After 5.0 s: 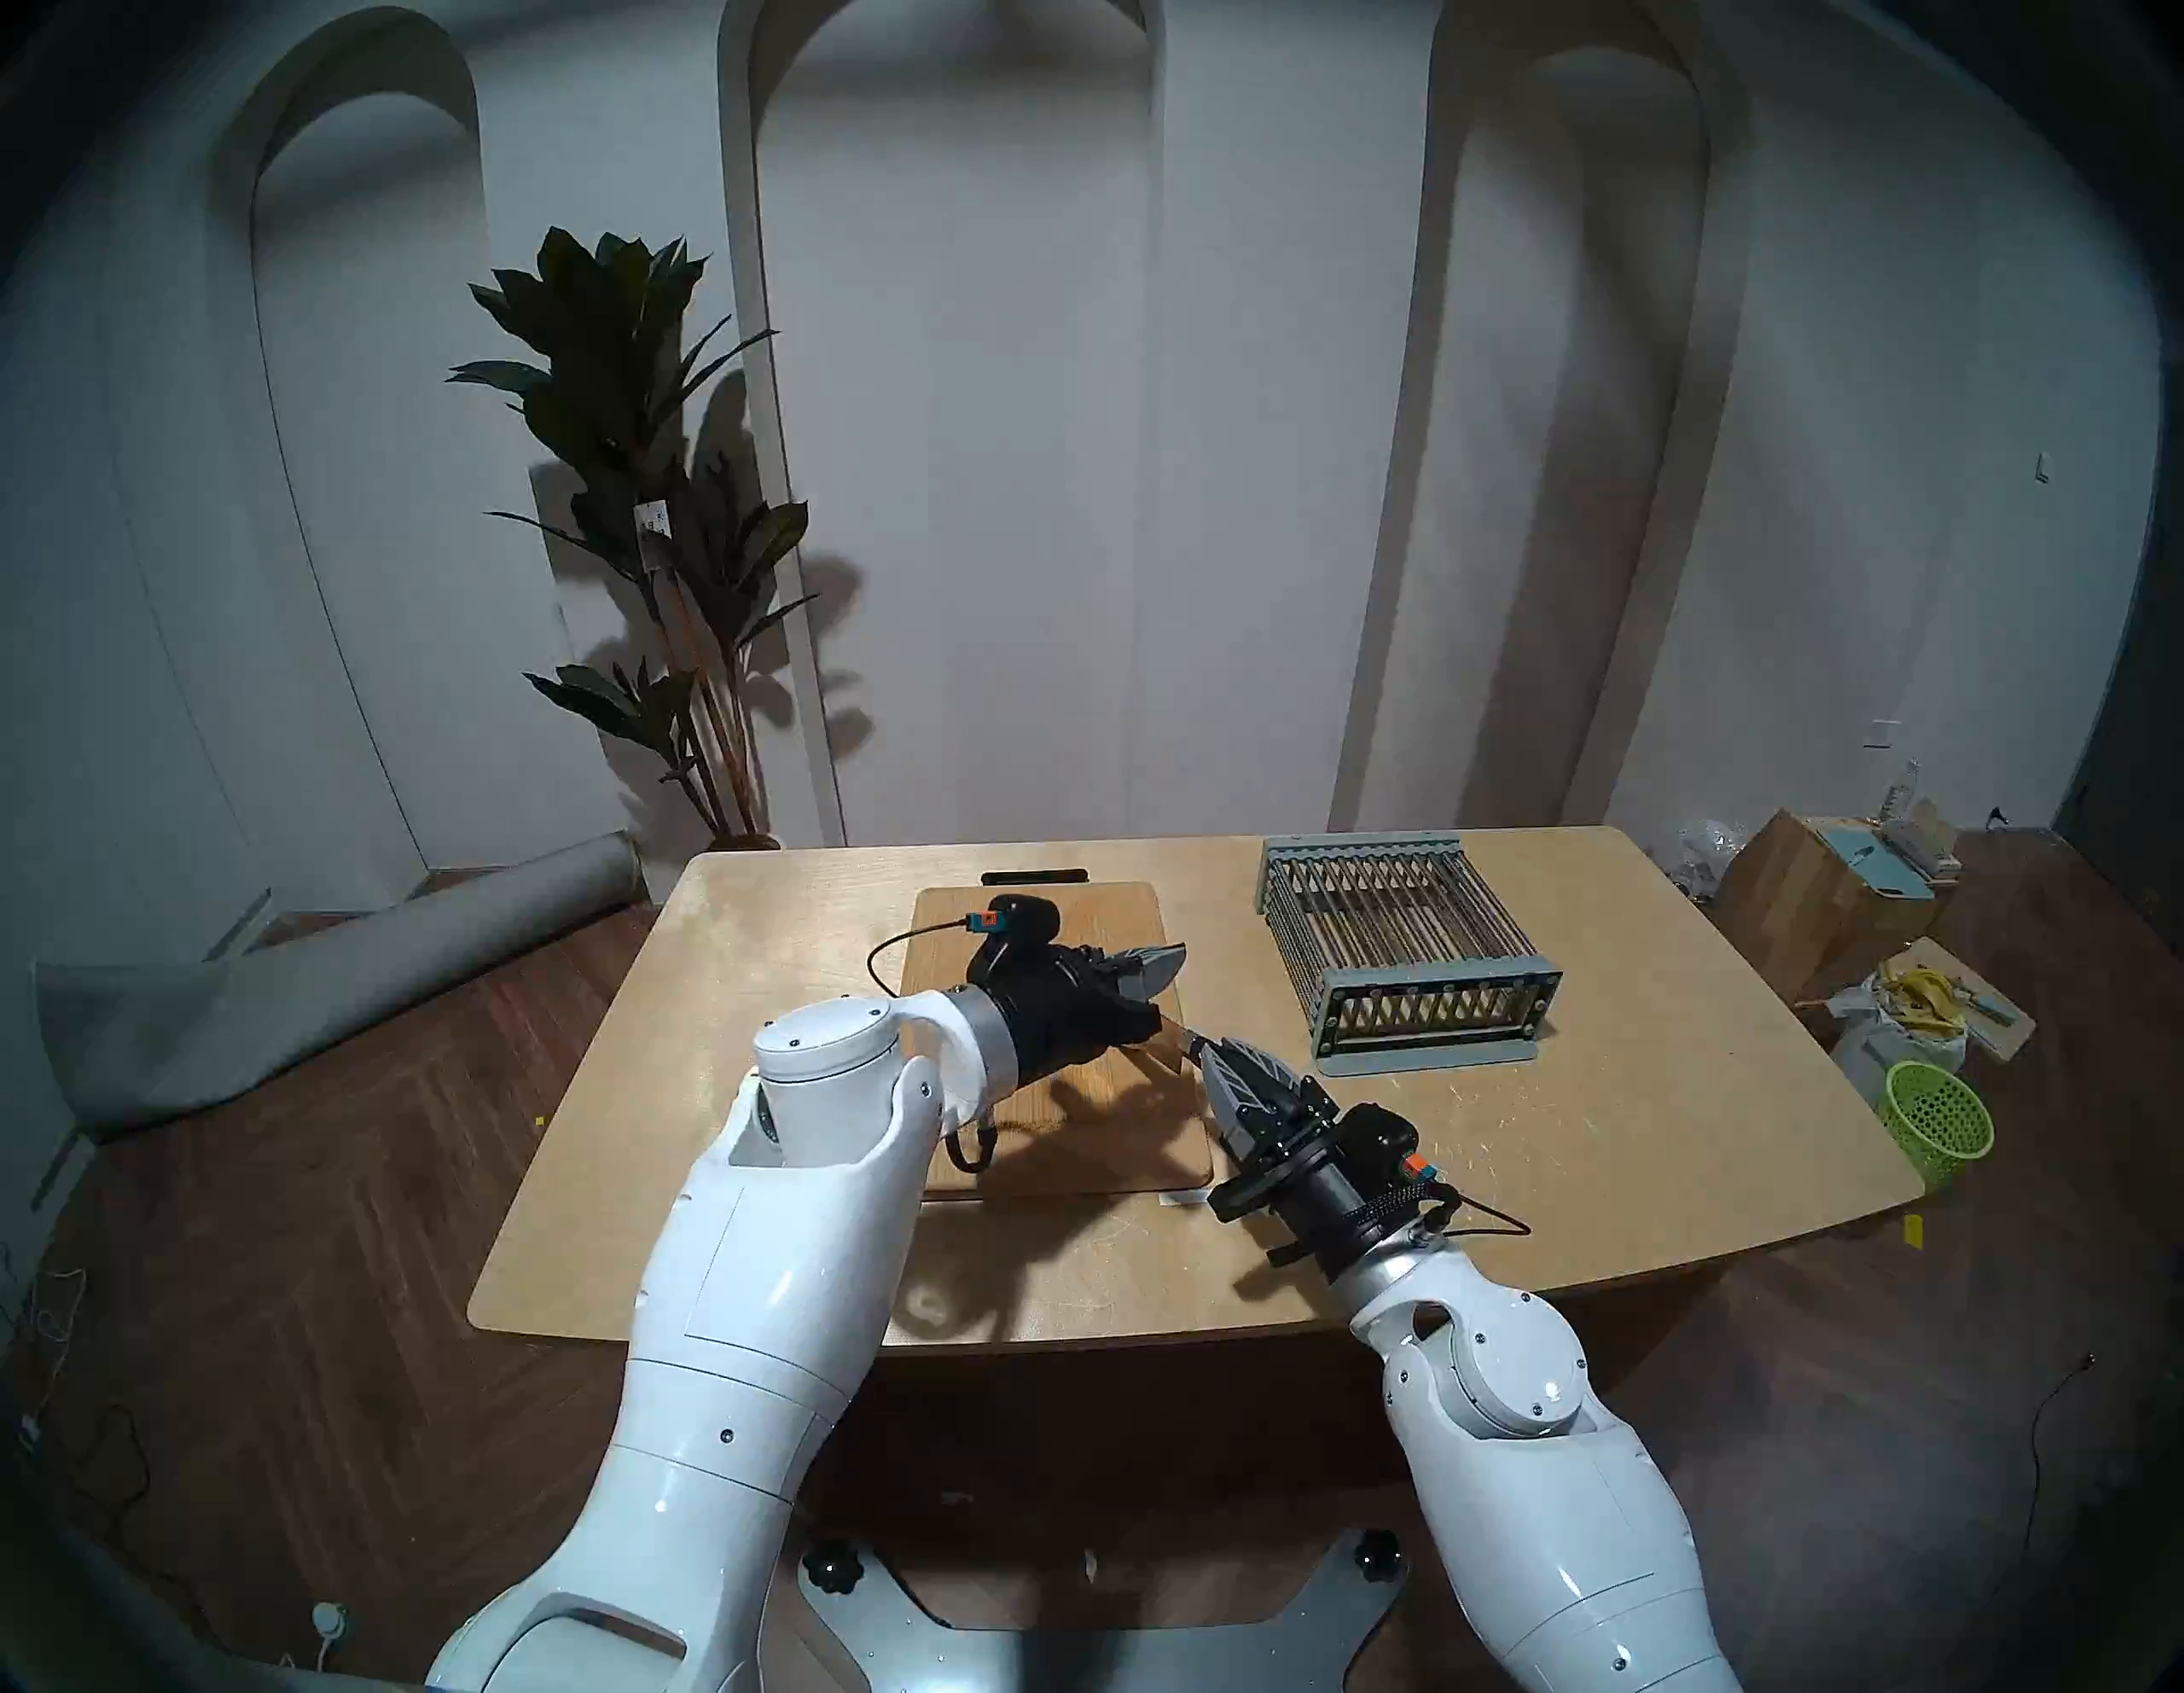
black-handled knife: (1160, 1031) (1158, 1038) (1152, 1046) (1143, 1055) (1147, 1044) (1171, 1050) (1195, 1056) (1213, 1035) (1192, 1008) (1144, 999) (1121, 1021)
robot's left gripper: (1173, 951)/(1175, 951) (1189, 994)/(1191, 995) (1149, 1005)/(1151, 1006) (1131, 1020)/(1133, 1021) (1070, 970)/(1072, 970) (1025, 872)/(1027, 872) (1023, 875)/(1025, 874) stops
robot's right gripper: (1213, 1042)/(1190, 1052) (1210, 1045)/(1188, 1055) (1209, 1063)/(1187, 1072) (1205, 1076)/(1182, 1086) (1200, 1068)/(1178, 1081) (1210, 1100)/(1192, 1118) (1240, 1103)/(1225, 1125) (1275, 1056)/(1259, 1076) (1264, 1039)/(1246, 1057) (1180, 1041)/(1160, 1058) (1171, 1075)/(1150, 1091)

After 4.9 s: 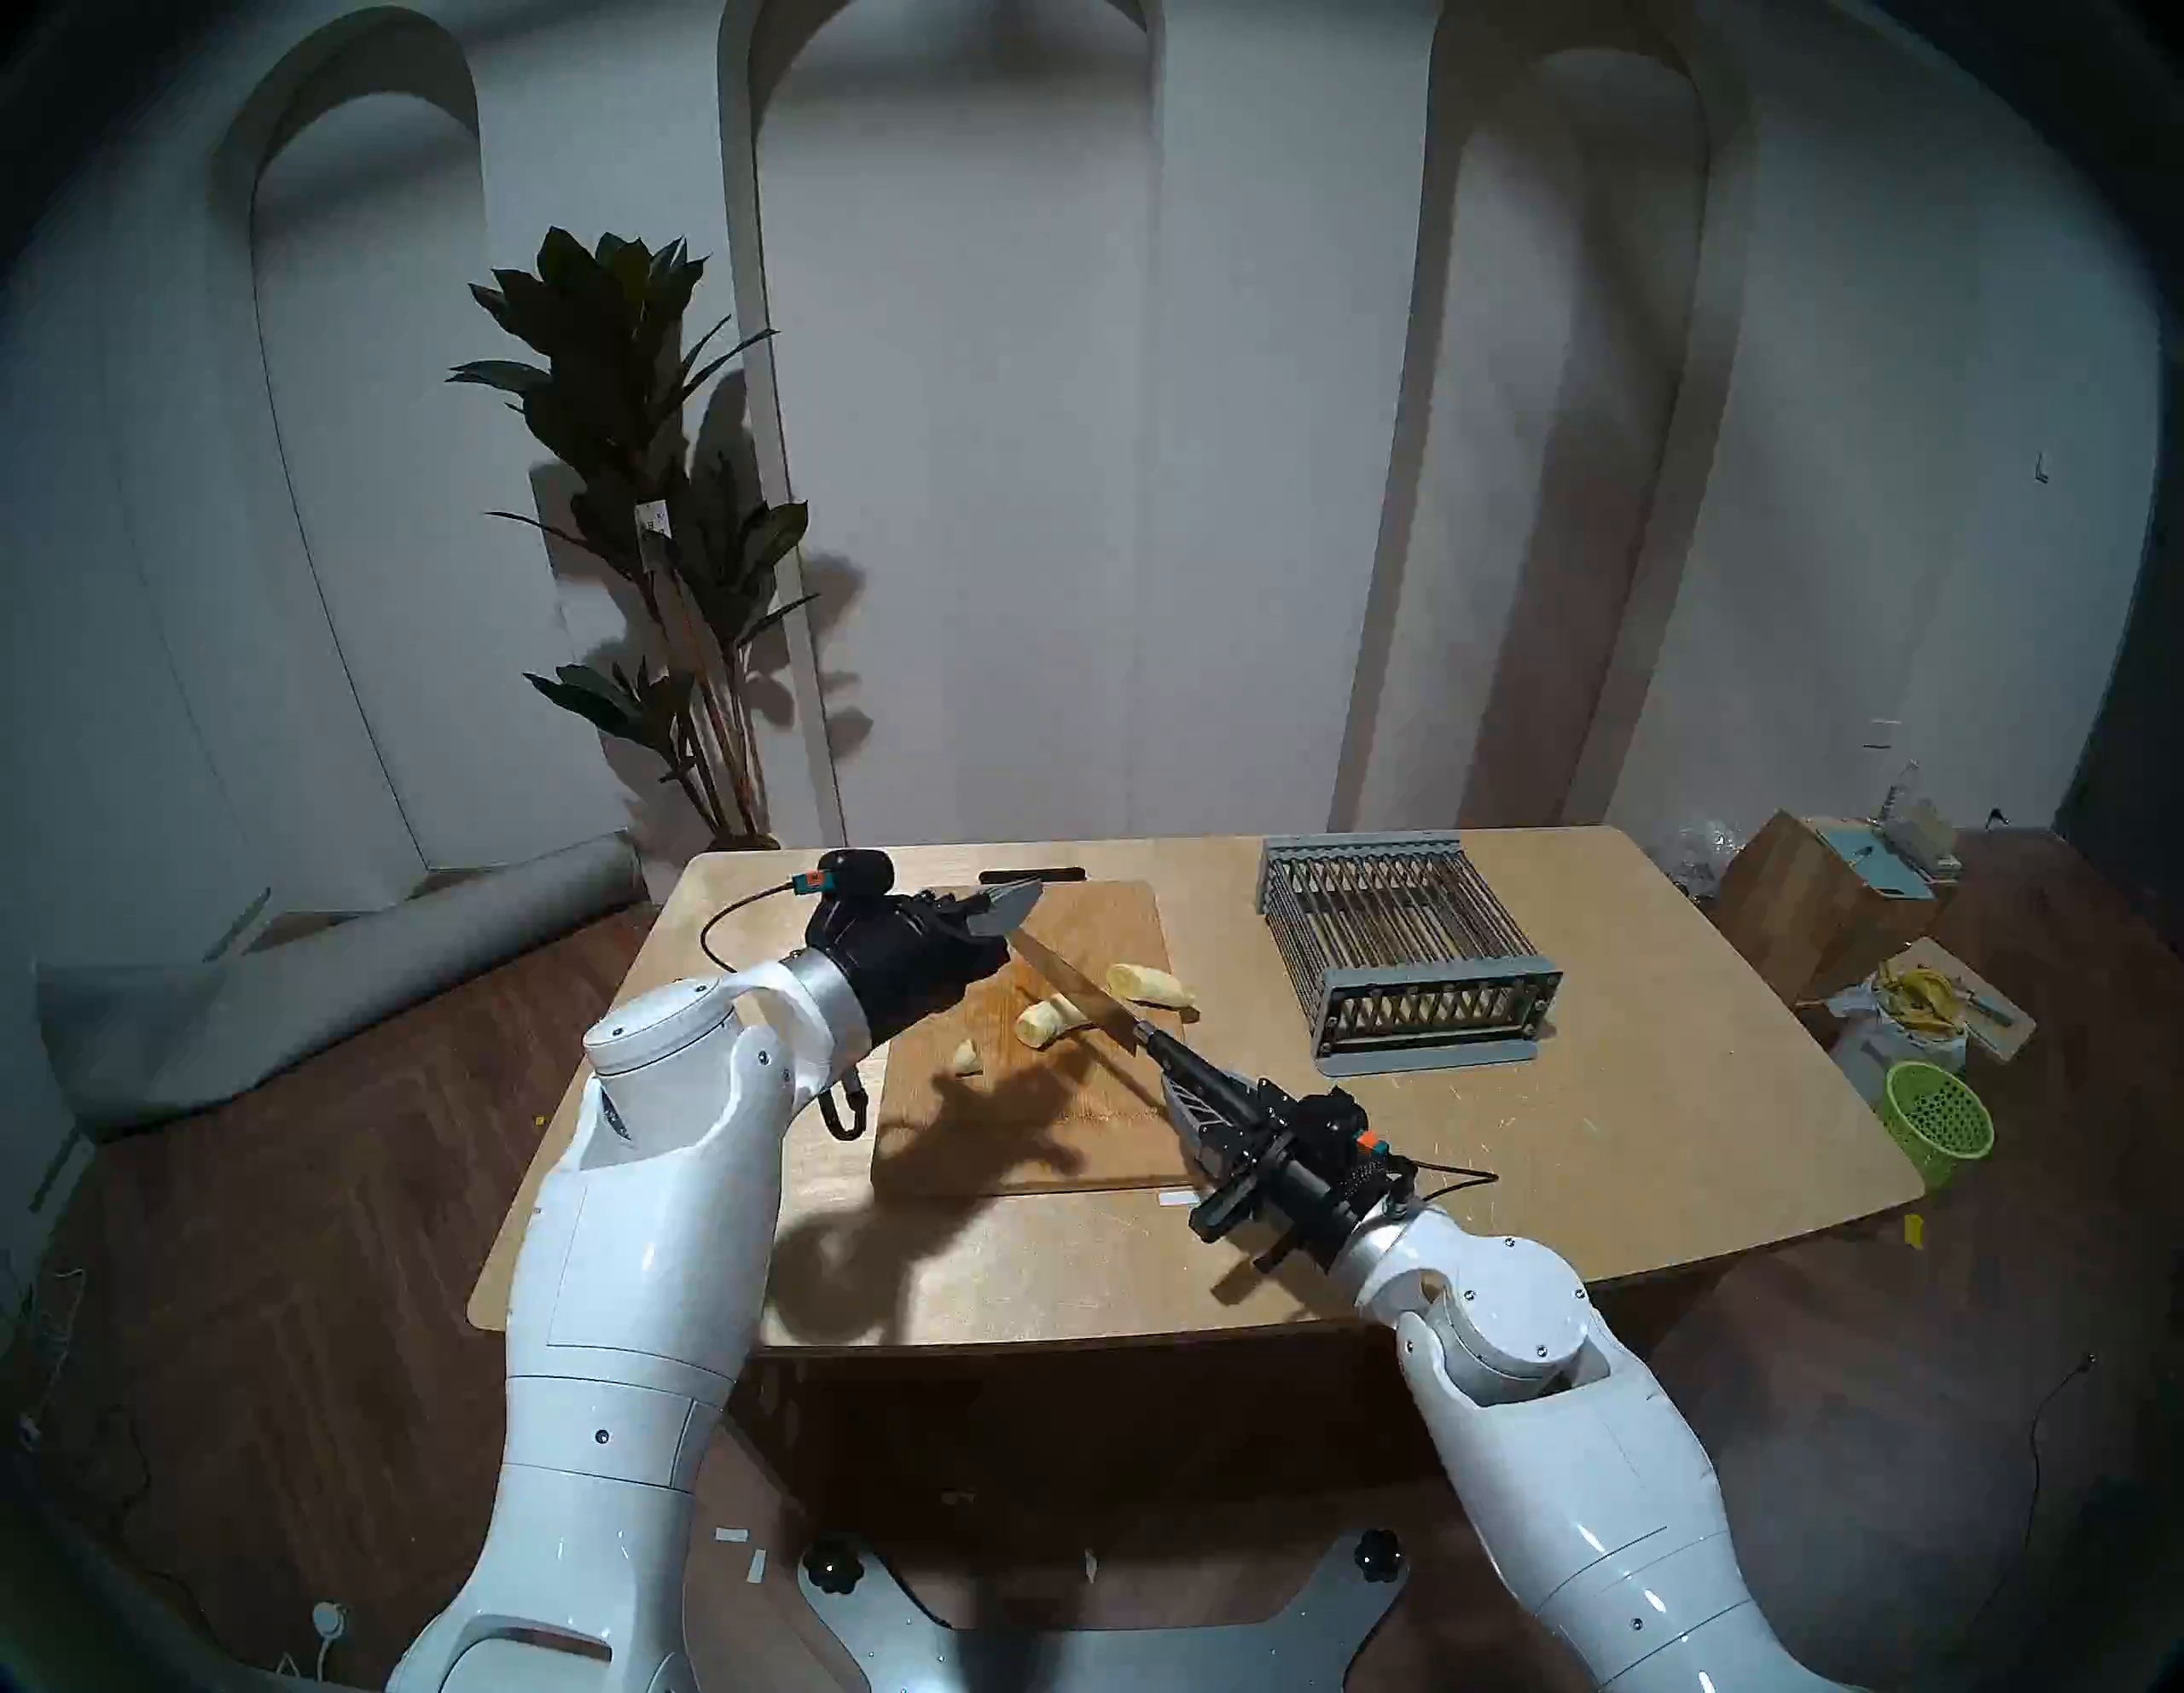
black-handled knife: (1119, 1017) (1128, 1035) (1136, 1054) (1144, 1060) (1149, 1018) (1155, 976) (1231, 891) (1354, 791) (1441, 791) (1479, 887) (1474, 952)
robot's left gripper: (1026, 889)/(1028, 889) (1034, 899)/(1036, 899) (1039, 901)/(1041, 901) (1040, 900)/(1042, 900) (1033, 895)/(1035, 895) (1016, 879)/(1018, 879) (909, 747)/(911, 747) (781, 746)/(784, 746) (733, 753)/(737, 753) (658, 777)/(786, 760) (641, 804)/(771, 782)
robot's right gripper: (1169, 1070)/(1149, 1086) (1183, 1096)/(1162, 1111) (1195, 1119)/(1174, 1136) (1201, 1117)/(1181, 1126) (1215, 1103)/(1198, 1100) (1178, 1044)/(1159, 1043) (1267, 933)/(1246, 934) (1395, 840)/(1369, 843) (1485, 843)/(1456, 847) (1521, 922)/(1492, 921) (1478, 1008)/(1450, 1002)

